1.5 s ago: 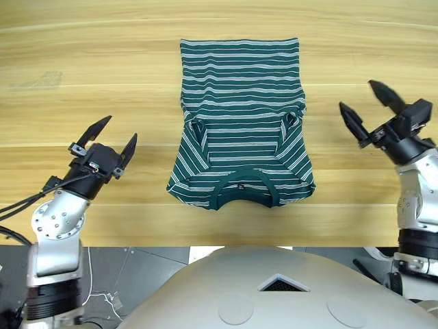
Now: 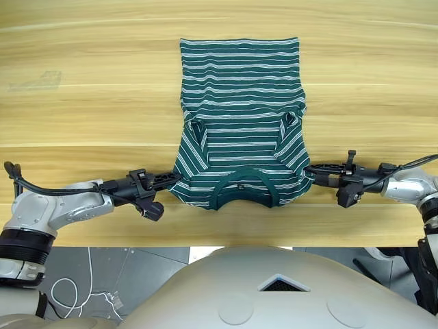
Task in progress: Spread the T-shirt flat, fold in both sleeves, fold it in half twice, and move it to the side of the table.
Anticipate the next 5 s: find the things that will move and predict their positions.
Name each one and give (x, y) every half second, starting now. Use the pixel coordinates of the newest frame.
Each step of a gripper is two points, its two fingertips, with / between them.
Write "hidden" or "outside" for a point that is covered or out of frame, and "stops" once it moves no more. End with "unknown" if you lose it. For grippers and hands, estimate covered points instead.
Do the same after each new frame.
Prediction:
green striped T-shirt: (242, 126) (241, 128) (240, 130) (246, 163) (245, 163) (238, 133) (236, 111) (236, 102) (236, 101) (238, 109) (241, 122)
left gripper: (182, 176)/(180, 179) (177, 157)/(175, 163) (172, 139)/(170, 146) (165, 188)/(161, 198) (164, 171)/(162, 180) (174, 107)/(173, 112) (171, 71)/(172, 76) (162, 58)/(173, 67) (135, 41)/(166, 52) (120, 24)/(165, 32) (121, 14)/(173, 19)
right gripper: (304, 169)/(306, 175) (309, 174)/(310, 180) (314, 179)/(315, 185) (354, 177)/(352, 189) (345, 171)/(344, 183) (307, 114)/(307, 122) (304, 80)/(301, 86) (312, 62)/(305, 68) (322, 44)/(302, 58) (315, 62)/(294, 88) (298, 104)/(289, 141)

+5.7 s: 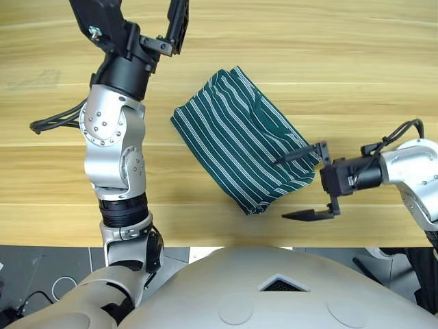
green striped T-shirt: (245, 141) (253, 133) (260, 125) (266, 125) (274, 131) (278, 134) stops
left gripper: (123, 0)/(185, 0) (122, 0)/(188, 0) (120, 0)/(191, 0) (121, 0)/(193, 0) (120, 0)/(192, 0) (135, 30)/(190, 59) (181, 101)/(201, 134) (229, 169)/(221, 182) (240, 166)/(232, 183) (244, 176)/(239, 183) (245, 179)/(241, 183)
right gripper: (274, 163)/(281, 216) (277, 113)/(274, 162) (281, 63)/(266, 107) (290, 48)/(266, 87) (308, 59)/(280, 94) (372, 25)/(321, 66) (376, 68)/(337, 105) (328, 159)/(327, 186) (316, 158)/(317, 185) (313, 158)/(314, 184) (312, 169)/(314, 184)

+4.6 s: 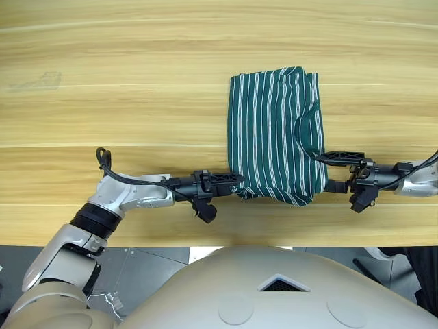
green striped T-shirt: (278, 134) (278, 134) (278, 134) (267, 127) (246, 132) (248, 149) (250, 167) (248, 151) (246, 147) (246, 147) (363, 101)
left gripper: (244, 178)/(240, 183) (246, 180)/(242, 183) (246, 179)/(242, 182) (223, 166)/(221, 170) (198, 175)/(196, 179) (200, 166)/(198, 171) (202, 158)/(201, 164) (212, 130)/(212, 136) (178, 81)/(192, 93) (74, 4)/(118, 5) (99, 25)/(140, 24)
right gripper: (313, 158)/(314, 184) (311, 171)/(314, 184) (313, 175)/(315, 180) (303, 170)/(305, 175) (282, 159)/(284, 164) (288, 153)/(290, 159) (294, 147)/(295, 154) (285, 122)/(283, 127) (307, 85)/(289, 100) (248, 91)/(233, 134) (406, 55)/(364, 93)

